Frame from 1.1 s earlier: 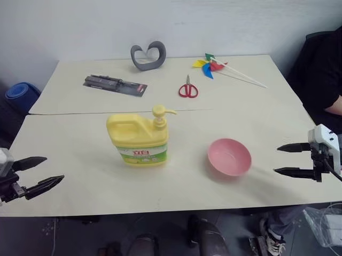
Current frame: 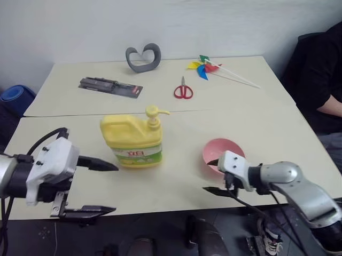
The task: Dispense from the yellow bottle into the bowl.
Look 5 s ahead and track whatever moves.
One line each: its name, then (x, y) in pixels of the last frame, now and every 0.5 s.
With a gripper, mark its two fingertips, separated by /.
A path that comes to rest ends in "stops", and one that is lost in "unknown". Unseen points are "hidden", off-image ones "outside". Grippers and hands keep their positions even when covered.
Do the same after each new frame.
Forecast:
pink bowl: (223, 157) (225, 155) (227, 154) (217, 121) (193, 108) (178, 108) (175, 110) (176, 109) (178, 108) (179, 106) (176, 102)
left gripper: (119, 170)/(116, 209) (126, 162)/(125, 200) (130, 155)/(130, 192) (118, 118)/(122, 154) (134, 104)/(137, 121) (151, 107)/(150, 110) (153, 108)/(152, 110) (155, 108)/(154, 110) (157, 104)/(156, 107) (155, 103)/(153, 106) (153, 105)/(152, 108)
right gripper: (206, 164)/(202, 188) (211, 163)/(207, 178) (215, 165)/(212, 169) (211, 135)/(206, 139) (193, 122)/(190, 129) (182, 122)/(181, 130) (182, 126)/(181, 134) (183, 125)/(183, 133) (185, 125)/(184, 133) (186, 122)/(186, 130) (183, 120)/(183, 127)

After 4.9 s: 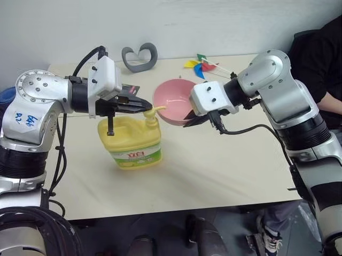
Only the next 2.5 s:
pink bowl: (176, 102) (175, 103) (176, 103) (194, 119) (203, 138) (203, 142)
left gripper: (153, 106)/(152, 108) (152, 105)/(151, 108) (149, 98)/(151, 109) (74, 65)/(77, 90) (60, 127)/(62, 159) (65, 130)/(65, 162)
right gripper: (183, 119)/(183, 127) (183, 120)/(183, 128) (184, 119)/(183, 127) (199, 134)/(197, 141) (202, 152)/(200, 157) (201, 148)/(204, 170)

